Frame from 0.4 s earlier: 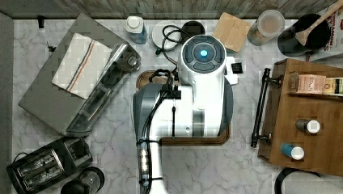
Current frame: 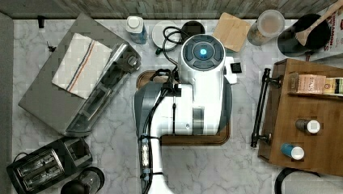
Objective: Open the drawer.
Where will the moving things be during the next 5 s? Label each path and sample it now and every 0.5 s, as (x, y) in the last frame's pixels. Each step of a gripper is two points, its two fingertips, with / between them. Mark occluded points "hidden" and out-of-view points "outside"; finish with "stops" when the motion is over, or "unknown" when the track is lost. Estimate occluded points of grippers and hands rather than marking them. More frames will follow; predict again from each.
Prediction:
wooden drawer with black handle: (304, 114) (304, 114) (304, 114) (304, 114) (304, 114) (304, 114) (304, 114) (304, 114) (304, 114) (302, 114) (297, 113)
gripper: (205, 98)/(184, 83) (214, 95)/(191, 82) (227, 87)/(203, 80) (248, 91)/(224, 87) (271, 92)/(246, 87) (276, 94)/(252, 87) (273, 101)/(249, 95) (266, 104)/(244, 97) (265, 106)/(243, 99) (263, 106)/(241, 100) (256, 105)/(234, 99)

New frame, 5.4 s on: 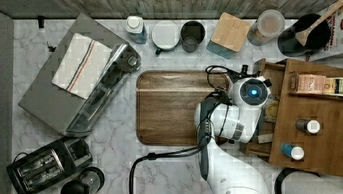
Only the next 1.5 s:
wooden drawer with black handle: (284, 111) (267, 108) (259, 107) (255, 106)
gripper: (243, 102)/(223, 95) (224, 98)/(203, 92) (213, 97)/(193, 91) (213, 97)/(192, 90)

